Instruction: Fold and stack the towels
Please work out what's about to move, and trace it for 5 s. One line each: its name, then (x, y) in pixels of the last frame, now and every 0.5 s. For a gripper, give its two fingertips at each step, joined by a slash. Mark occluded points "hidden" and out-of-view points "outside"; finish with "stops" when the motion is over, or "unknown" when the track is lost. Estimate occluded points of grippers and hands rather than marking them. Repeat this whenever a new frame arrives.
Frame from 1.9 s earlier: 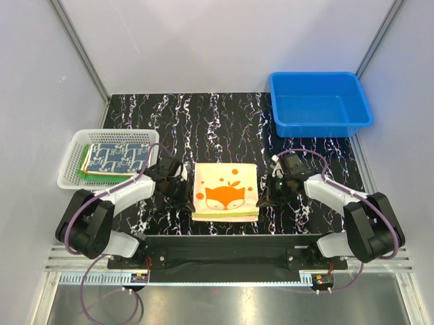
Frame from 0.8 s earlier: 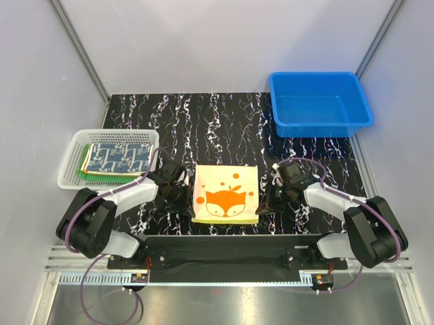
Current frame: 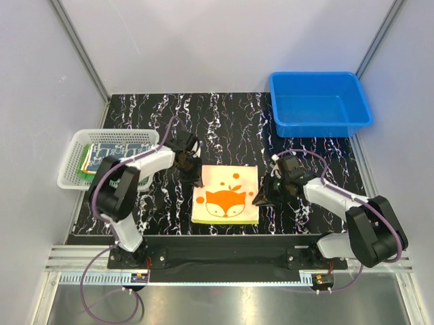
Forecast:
orange fox-print towel: (226, 194) (223, 189) (223, 189) (223, 189) (223, 189) (225, 186) (226, 183) (227, 181) (228, 182) (227, 185) (228, 190)
robot's left gripper: (198, 186)/(202, 185) (198, 166)/(203, 165) (199, 155)/(205, 158) (202, 153)/(205, 155) (204, 154)/(204, 154) (201, 143)/(205, 146) (198, 153)/(203, 158) (201, 156)/(201, 156) (202, 151)/(202, 151) (197, 164)/(197, 164) (199, 185)/(199, 185)
robot's right gripper: (253, 203)/(255, 204) (252, 201)/(256, 202) (248, 166)/(254, 165) (254, 168)/(260, 166) (256, 169)/(258, 168) (255, 162)/(255, 162) (254, 156)/(254, 156) (255, 155)/(255, 155) (259, 151)/(259, 151) (256, 167)/(256, 167) (259, 180)/(259, 180)

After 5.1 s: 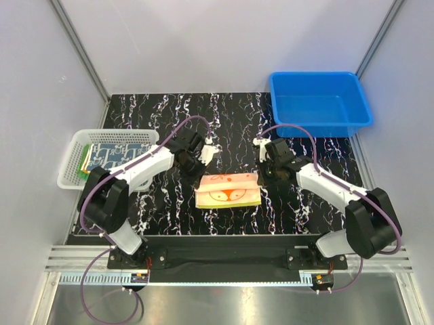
orange fox-print towel: (229, 191) (229, 192) (229, 193) (228, 193) (228, 192) (228, 192) (228, 192) (228, 192) (230, 193) (225, 190) (197, 177)
robot's left gripper: (198, 187)/(198, 187) (199, 193)/(199, 193) (197, 199)/(200, 201) (203, 197)/(205, 199) (199, 201)/(203, 202) (203, 192)/(207, 193) (189, 185)/(196, 185) (193, 193)/(201, 193) (200, 194)/(200, 194) (198, 186)/(198, 186) (174, 171)/(174, 171)
robot's right gripper: (259, 183)/(259, 183) (259, 189)/(259, 189) (260, 195)/(262, 195) (253, 191)/(254, 191) (255, 198)/(256, 198) (250, 200)/(251, 200) (249, 183)/(250, 183) (253, 187)/(253, 188) (254, 180)/(255, 180) (255, 179)/(256, 179) (257, 179)/(258, 179)

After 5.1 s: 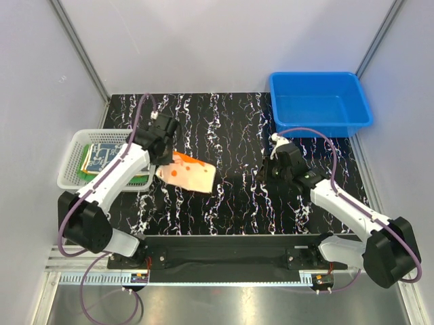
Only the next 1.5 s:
orange fox-print towel: (187, 173) (146, 161) (135, 160) (127, 159)
robot's left gripper: (163, 163)/(163, 163) (121, 152)/(121, 152) (99, 150)/(99, 150) (94, 157)/(94, 157)

